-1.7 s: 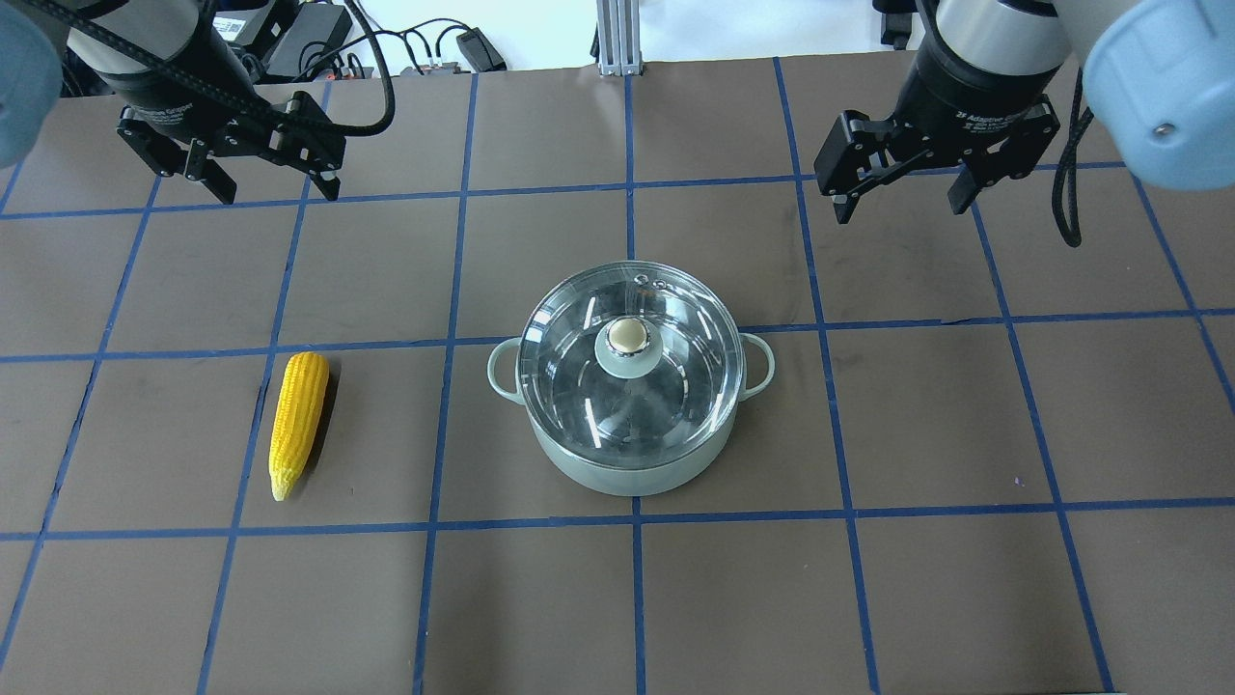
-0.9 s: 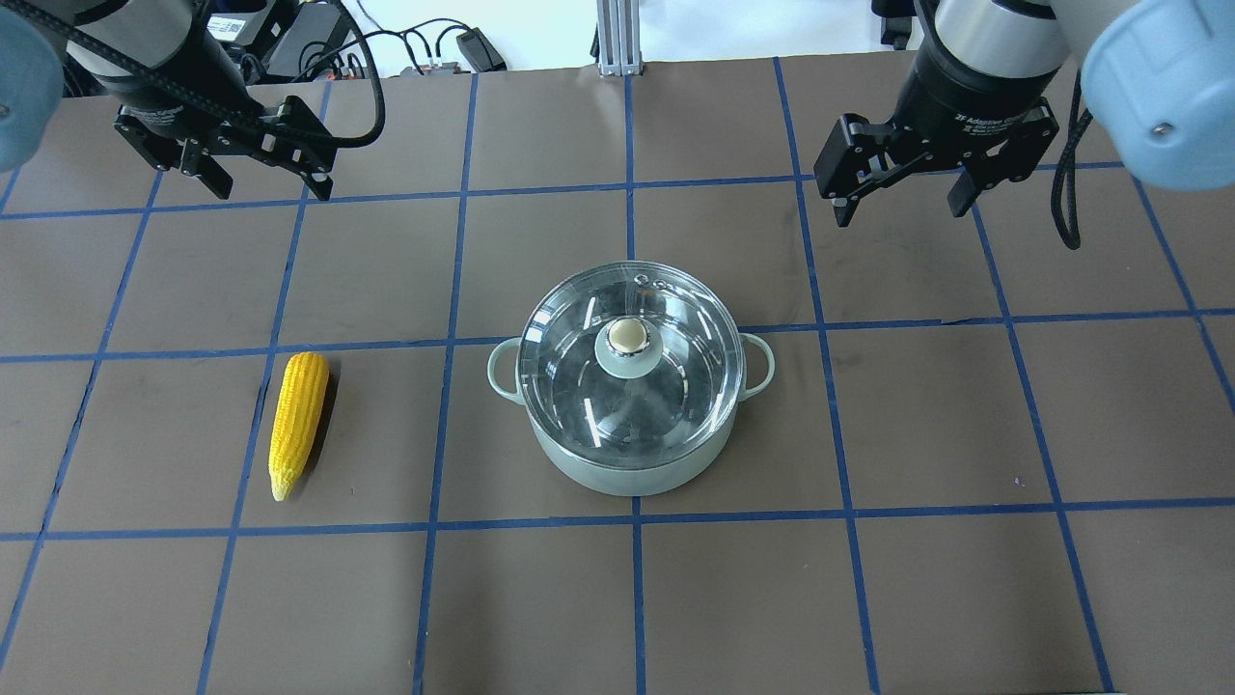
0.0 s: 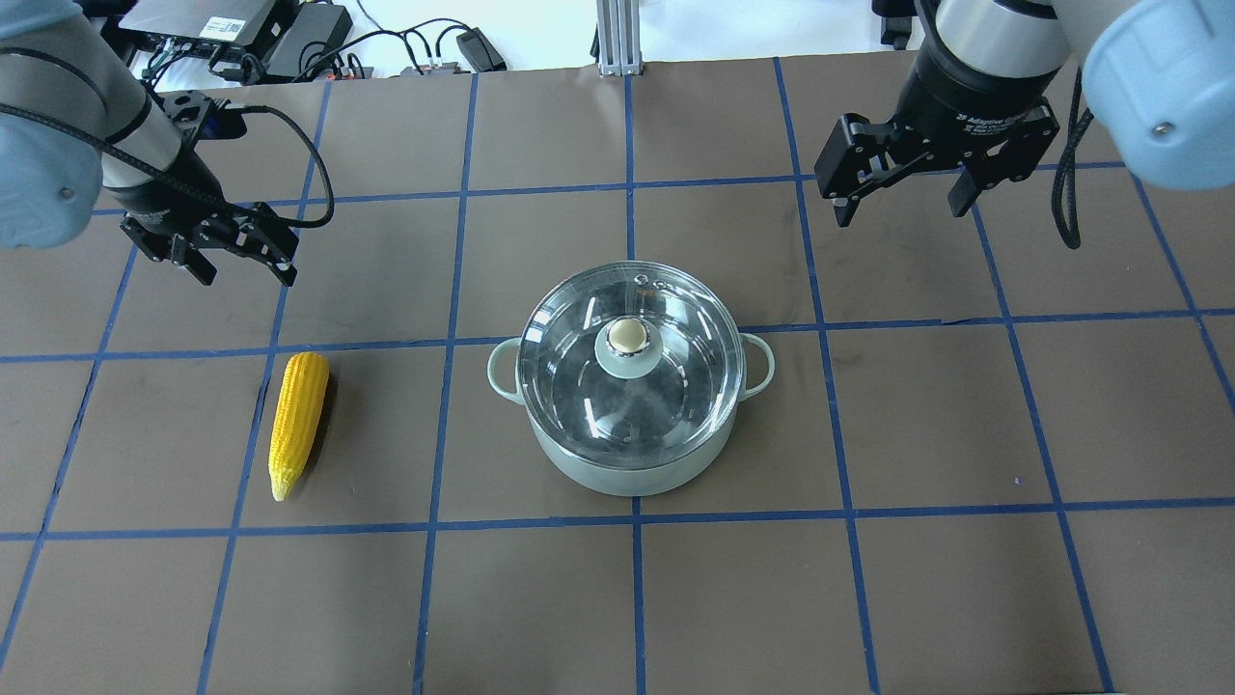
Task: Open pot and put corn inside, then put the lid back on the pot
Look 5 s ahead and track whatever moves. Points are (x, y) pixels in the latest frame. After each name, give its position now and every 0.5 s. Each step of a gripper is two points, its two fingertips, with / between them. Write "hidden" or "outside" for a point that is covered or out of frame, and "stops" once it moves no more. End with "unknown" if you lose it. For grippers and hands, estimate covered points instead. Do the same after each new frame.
yellow corn cob: (297, 421) (297, 421) (297, 421) (297, 421) (291, 417) (256, 389) (212, 347) (218, 320) (256, 319) (273, 317) (307, 313)
robot's left gripper: (222, 289)/(295, 289) (259, 342)/(325, 341) (258, 370)/(324, 372) (271, 383)/(332, 384) (286, 386)/(318, 386) (260, 372)/(294, 372) (198, 294)/(229, 293) (204, 265)/(236, 265) (244, 262)/(276, 262) (257, 263)/(288, 263) (282, 259)/(312, 258)
robot's right gripper: (844, 218)/(949, 209) (844, 218)/(949, 209) (844, 218)/(949, 209) (844, 219)/(949, 210) (843, 219)/(948, 211) (774, 225)/(875, 223) (597, 272)/(687, 277) (569, 311)/(652, 314) (577, 321)/(657, 323) (589, 333)/(663, 335) (605, 338)/(653, 340)

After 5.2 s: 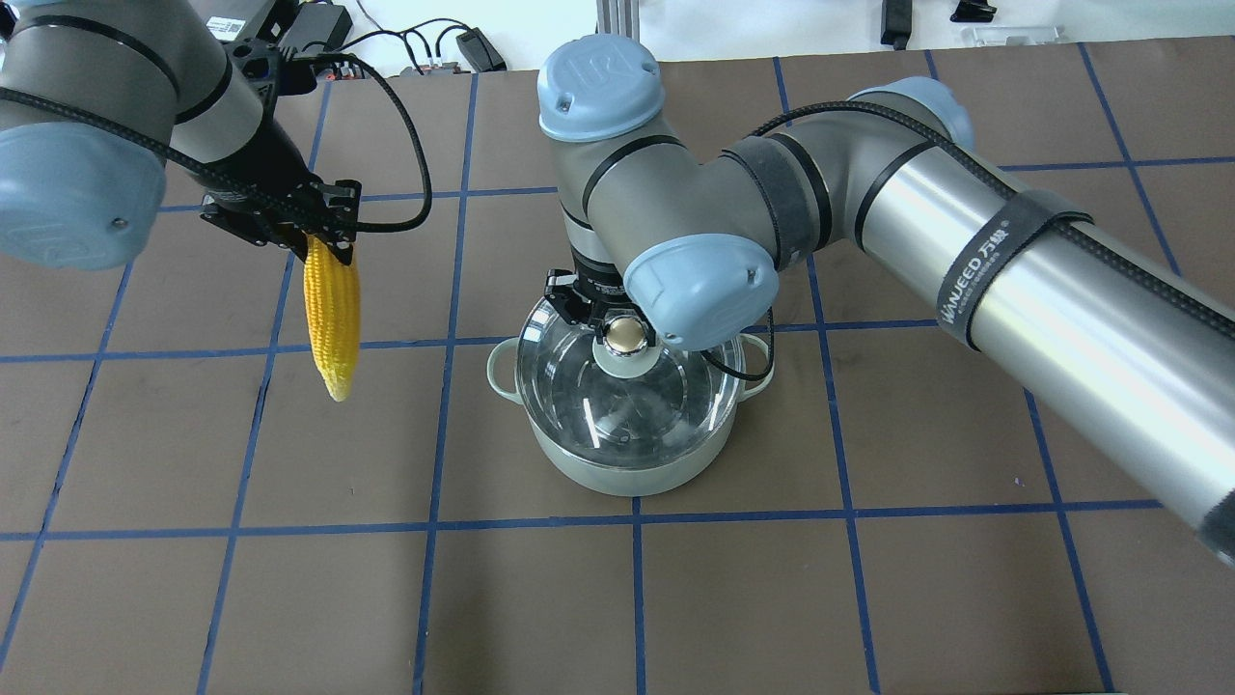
yellow corn cob: (332, 311) (383, 329) (420, 365) (525, 374) (561, 371) (596, 369) (624, 373) stops
glass pot lid with knob: (631, 363) (643, 343) (688, 311) (850, 243) (866, 241) (882, 239) (892, 237) (893, 241) (895, 241) (894, 241) (878, 246)
robot's left gripper: (316, 258)/(346, 257) (369, 274)/(399, 273) (432, 318)/(463, 320) (516, 319)/(546, 322) (582, 316)/(611, 318) (609, 325)/(636, 329) (602, 313)/(645, 319) (548, 255)/(626, 271) (425, 180)/(506, 191) (293, 148)/(380, 152) (274, 139)/(365, 142)
robot's right gripper: (608, 337)/(652, 340) (622, 309)/(668, 312) (677, 268)/(727, 271) (828, 211)/(879, 210) (877, 203)/(928, 201) stops

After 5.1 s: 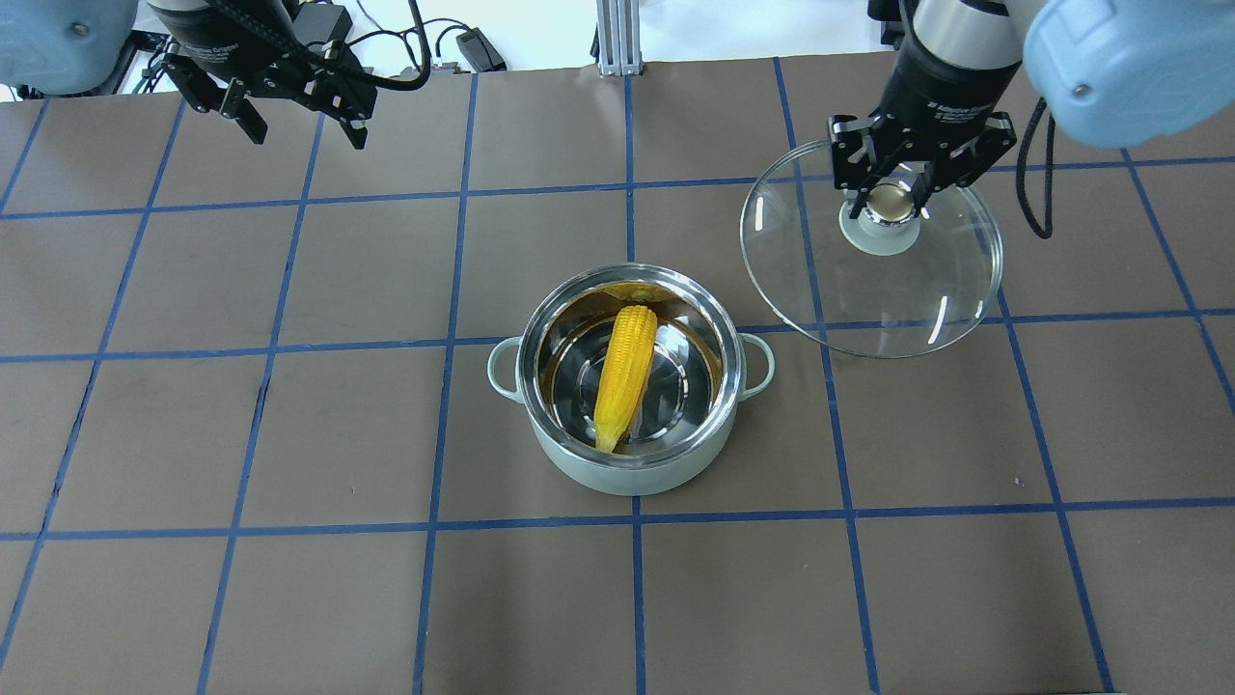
glass pot lid with knob: (872, 247) (748, 291) (672, 325) (637, 351) (628, 357) stops
robot's left gripper: (269, 137)/(360, 141) (261, 138)/(353, 143) (264, 144)/(357, 148) (271, 147)/(362, 152) (274, 154)/(365, 159) (274, 158)/(365, 163) (274, 160)/(365, 165) stops
robot's right gripper: (864, 209)/(916, 209) (727, 251)/(778, 252) (634, 294)/(682, 297) (613, 321)/(659, 323) (607, 328)/(652, 329) stops

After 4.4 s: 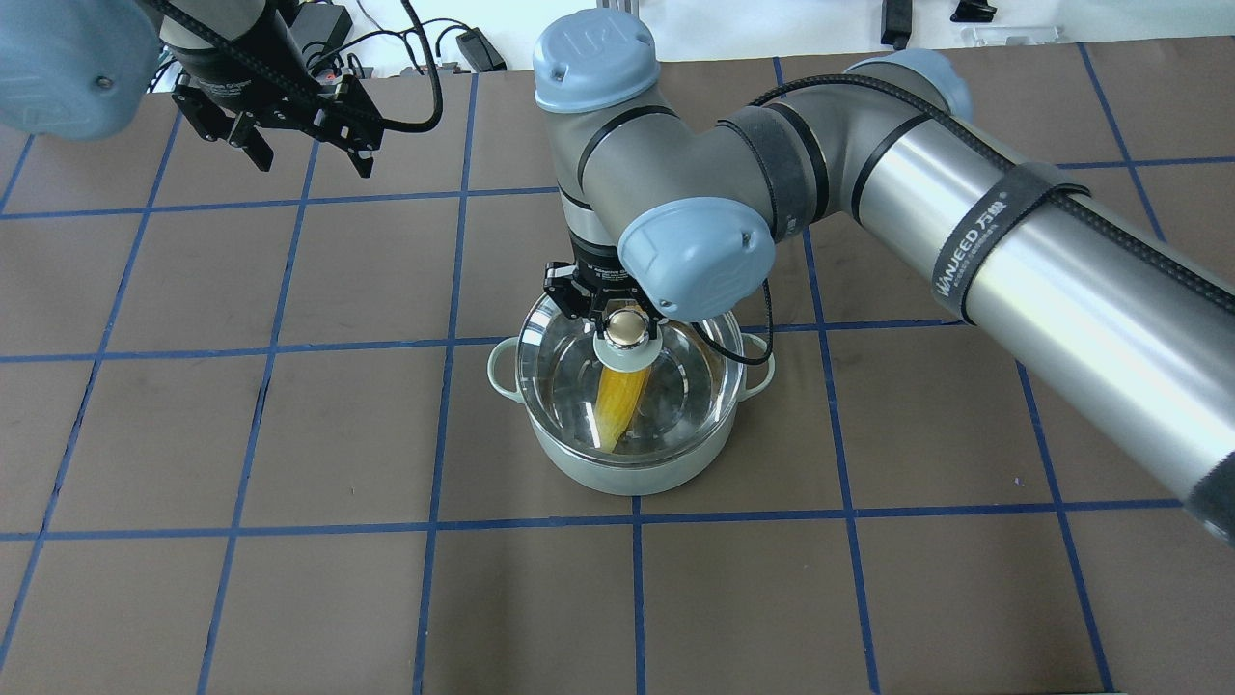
robot's left gripper: (274, 165)/(365, 170) (270, 165)/(363, 170) (274, 174)/(366, 180) (275, 176)/(366, 181) (277, 181)/(368, 186) (281, 194)/(371, 199) (281, 194)/(371, 199) (281, 194)/(371, 199) (274, 188)/(366, 193) (251, 191)/(349, 197) (250, 195)/(348, 201)
robot's right gripper: (608, 333)/(652, 333) (608, 333)/(652, 333) (606, 333)/(651, 333) (606, 334)/(650, 335) (606, 336)/(651, 337) (604, 335)/(654, 335) (592, 323)/(677, 324) (630, 267)/(726, 271) (744, 192)/(849, 197) (886, 143)/(996, 150) (892, 139)/(1003, 145)

